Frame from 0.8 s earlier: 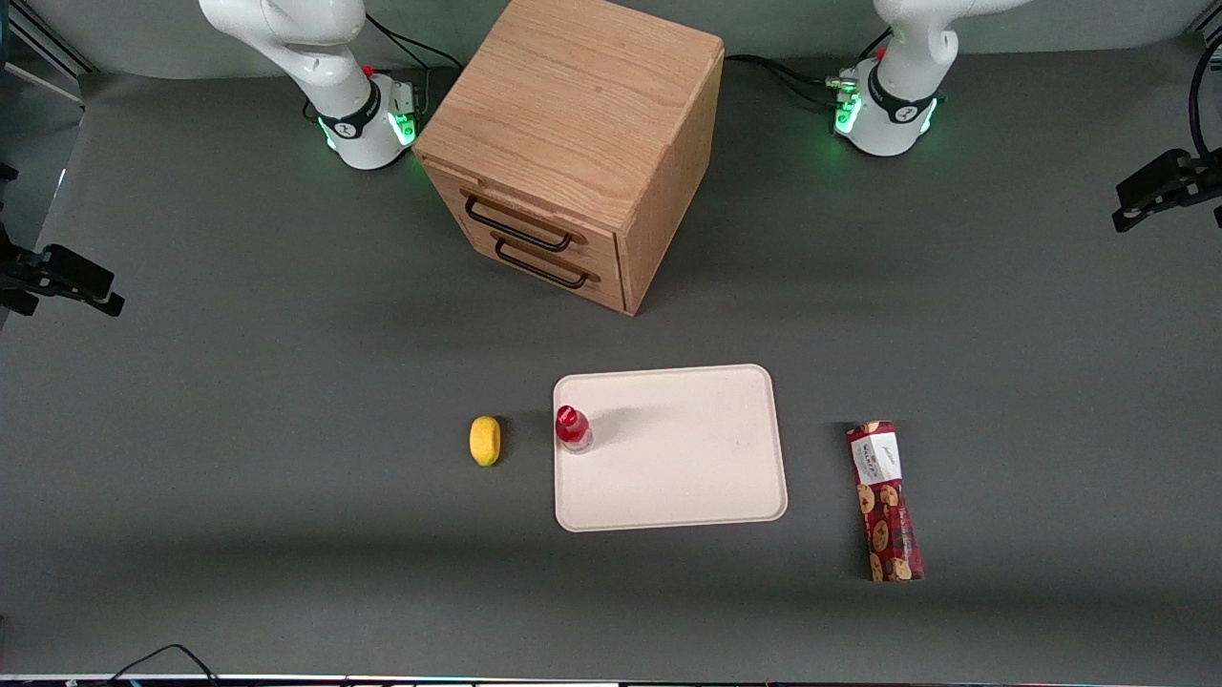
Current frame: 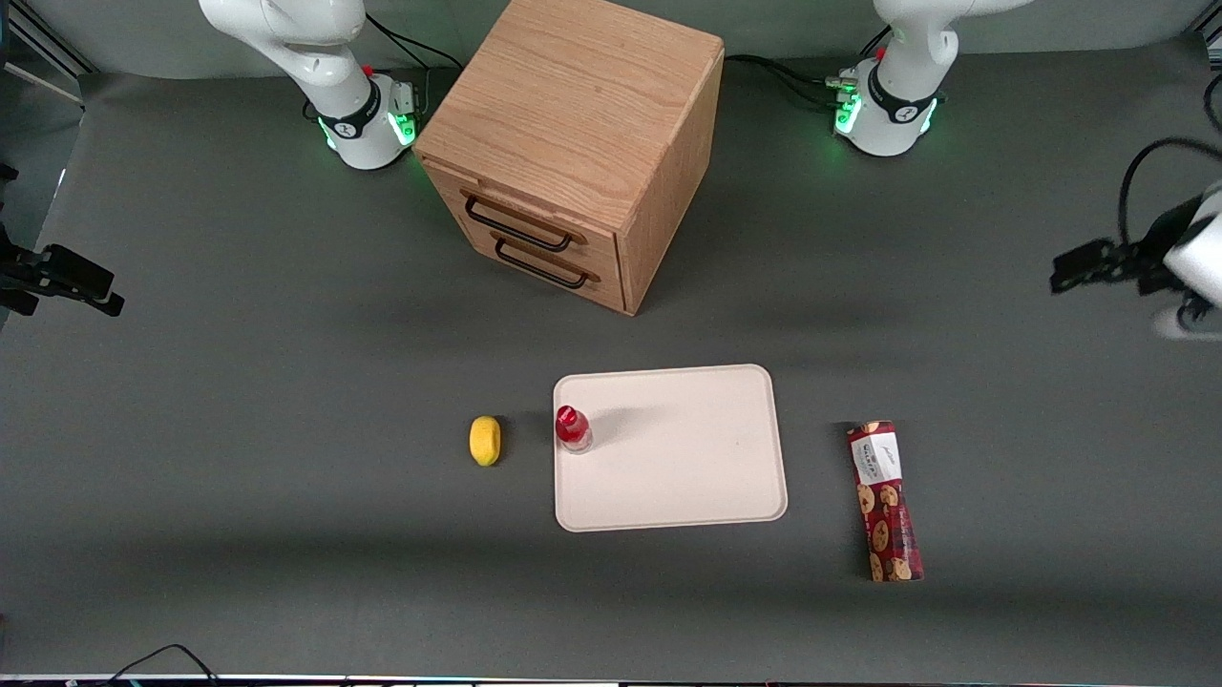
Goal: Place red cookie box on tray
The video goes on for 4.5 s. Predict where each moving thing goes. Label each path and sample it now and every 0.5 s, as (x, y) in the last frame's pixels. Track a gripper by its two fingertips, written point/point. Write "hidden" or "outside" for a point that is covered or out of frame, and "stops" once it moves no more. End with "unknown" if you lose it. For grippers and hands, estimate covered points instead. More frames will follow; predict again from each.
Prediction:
red cookie box: (884, 500) (884, 500) (884, 500) (884, 500) (888, 502) (851, 478) (813, 454) (782, 436) (768, 434) (754, 432)
right gripper: (1056, 261)/(1052, 286) (949, 405)/(952, 421) (886, 483)/(888, 496) (859, 501)/(862, 511) (872, 498)/(876, 508) (831, 473)/(834, 484) (787, 445)/(790, 458) (759, 429)/(760, 443) (761, 432)/(762, 448) (763, 436)/(763, 453)

